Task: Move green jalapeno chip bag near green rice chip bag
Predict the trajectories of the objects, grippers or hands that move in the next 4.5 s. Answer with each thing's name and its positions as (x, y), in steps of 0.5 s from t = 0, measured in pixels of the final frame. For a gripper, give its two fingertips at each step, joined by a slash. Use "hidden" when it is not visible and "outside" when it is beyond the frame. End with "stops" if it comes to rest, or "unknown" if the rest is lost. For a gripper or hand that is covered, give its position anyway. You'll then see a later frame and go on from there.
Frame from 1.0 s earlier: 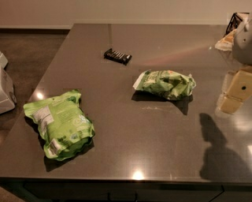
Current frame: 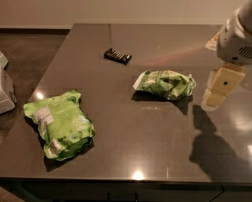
green jalapeno chip bag: (165, 85) (165, 85) (165, 85) (165, 85) (165, 85) (161, 87) (152, 87) (134, 88) (118, 92) (111, 95)
robot gripper: (208, 108)/(205, 99) (192, 102)/(190, 92) (182, 99)/(178, 88) (172, 102)/(170, 89) (165, 105)/(163, 90) (159, 101)/(157, 91) (149, 96)/(147, 89) (132, 96)/(130, 90) (117, 101)/(115, 94) (110, 104)/(108, 97)

